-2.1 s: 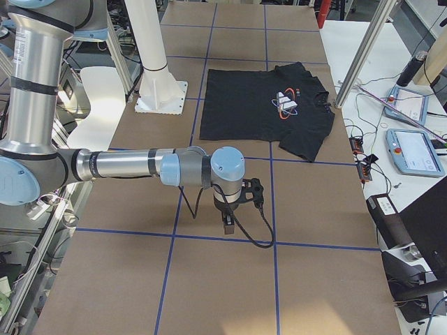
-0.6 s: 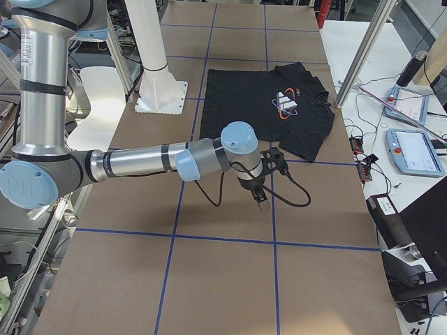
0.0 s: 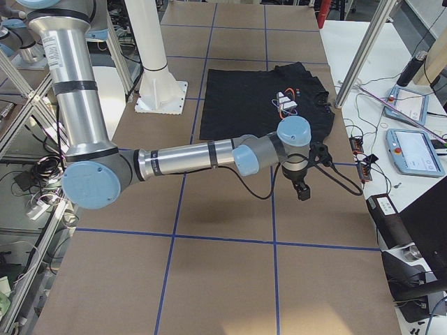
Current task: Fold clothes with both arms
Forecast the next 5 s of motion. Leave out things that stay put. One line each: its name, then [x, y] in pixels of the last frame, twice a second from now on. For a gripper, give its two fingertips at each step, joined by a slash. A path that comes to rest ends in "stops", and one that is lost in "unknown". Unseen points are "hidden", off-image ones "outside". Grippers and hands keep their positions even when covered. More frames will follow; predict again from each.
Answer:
robot's right gripper: [289, 176]/[301, 196] [308, 145]/[316, 163] [313, 138]/[319, 154] [312, 143]/[315, 159] [311, 148]/[314, 162] [311, 151]/[313, 162] [310, 154]/[312, 164] [312, 158]/[312, 158] [316, 140]/[316, 140] [310, 115]/[310, 115] [305, 112]/[305, 112]

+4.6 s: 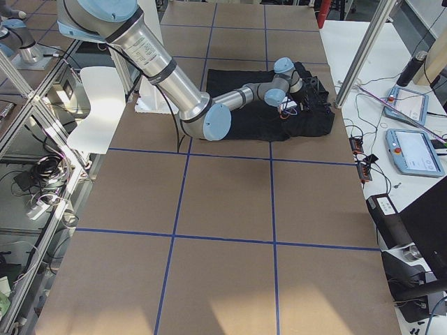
robot's left gripper: outside outside outside [289, 1]/[283, 8] [300, 28]/[296, 35] [300, 49]/[301, 56] [299, 57]/[300, 64] [300, 60]/[301, 65] [300, 61]/[301, 65] [301, 64]/[301, 64] [303, 61]/[303, 61]
robot's right gripper: [309, 112]/[309, 112] [304, 112]/[304, 113] [304, 105]/[304, 113] [304, 107]/[306, 120] [295, 133]/[300, 150] [287, 155]/[295, 173] stops

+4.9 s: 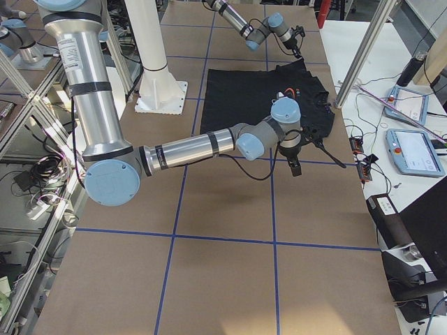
robot's left gripper: [303, 61]/[303, 62] [302, 60]/[302, 60] [299, 72]/[299, 72] [300, 78]/[300, 78] [299, 72]/[299, 78] [284, 62]/[281, 68] [258, 55]/[253, 59] [233, 60]/[229, 64] [222, 65]/[218, 69] [216, 67]/[213, 72] [213, 69]/[210, 73]
robot's right gripper: [288, 155]/[295, 174] [288, 155]/[295, 174] [288, 155]/[296, 173] [288, 155]/[295, 174] [289, 152]/[295, 171] [281, 134]/[285, 152] [253, 126]/[253, 143] [227, 131]/[226, 148] [215, 131]/[214, 147] stops

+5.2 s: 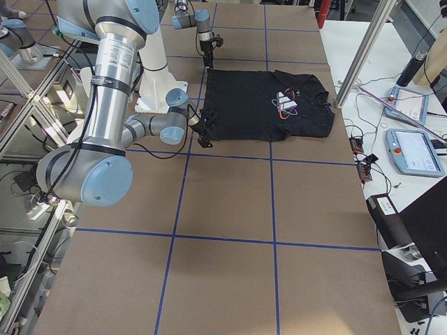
black printed T-shirt: [266, 105] [266, 105] [266, 105] [266, 105] [266, 105] [266, 105] [266, 105] [266, 105] [263, 104] [255, 101] [247, 100]
robot's left gripper: [212, 69]/[210, 72] [211, 71]/[210, 73] [210, 72]/[210, 72] [210, 72]/[210, 72] [211, 72]/[211, 72] [211, 71]/[211, 71] [211, 71]/[211, 71] [211, 71]/[211, 71] [211, 70]/[211, 70] [205, 54]/[205, 54] [188, 36]/[188, 36]
robot's right gripper: [213, 130]/[212, 146] [213, 130]/[212, 146] [213, 130]/[212, 146] [212, 131]/[210, 147] [207, 129]/[204, 144] [206, 132]/[204, 144] [205, 135]/[203, 142] [204, 135]/[203, 140] [203, 135]/[203, 135] [197, 119]/[197, 120] [169, 102]/[169, 103]

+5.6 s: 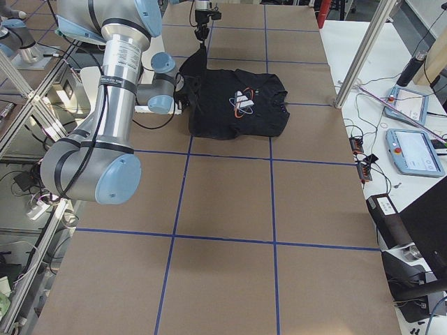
black printed T-shirt: [236, 101] [244, 102] [248, 102] [253, 101] [256, 101] stops
robot's left gripper: [203, 48]/[203, 48] [235, 55]/[235, 55] [251, 49]/[251, 49] [270, 51]/[270, 51] [284, 58]/[284, 58] [287, 66]/[287, 66] [287, 67]/[287, 68] [284, 60]/[280, 67] [267, 54]/[261, 60] [247, 61]/[241, 65] [240, 65]/[235, 69]
robot's right gripper: [188, 105]/[188, 105] [227, 114]/[227, 115] [247, 105]/[247, 106] [263, 102]/[263, 103] [275, 113]/[275, 113] [276, 125]/[276, 126] [276, 128]/[276, 128] [279, 123]/[278, 131] [273, 115]/[272, 129] stops

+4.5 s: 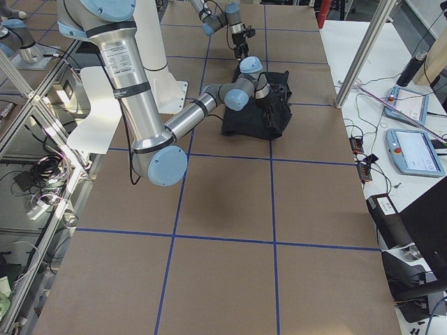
black printed T-shirt: [256, 103] [256, 103] [256, 103] [256, 103] [260, 101] [271, 95] [281, 90] stops
robot's left gripper: [247, 61]/[242, 65] [240, 65]/[235, 69] [240, 69]/[236, 72] [238, 71]/[238, 71] [246, 66]/[245, 66] [277, 60]/[276, 61] [300, 61]/[300, 62] [302, 52]/[298, 57] [295, 44]/[289, 51] stops
robot's right gripper: [272, 114]/[271, 128] [272, 113]/[271, 128] [272, 114]/[271, 128] [272, 114]/[271, 128] [272, 114]/[271, 129] [271, 115]/[271, 129] [271, 114]/[270, 128] [268, 107]/[267, 121] [269, 100]/[265, 113] [267, 103]/[263, 115] [263, 108]/[260, 117]

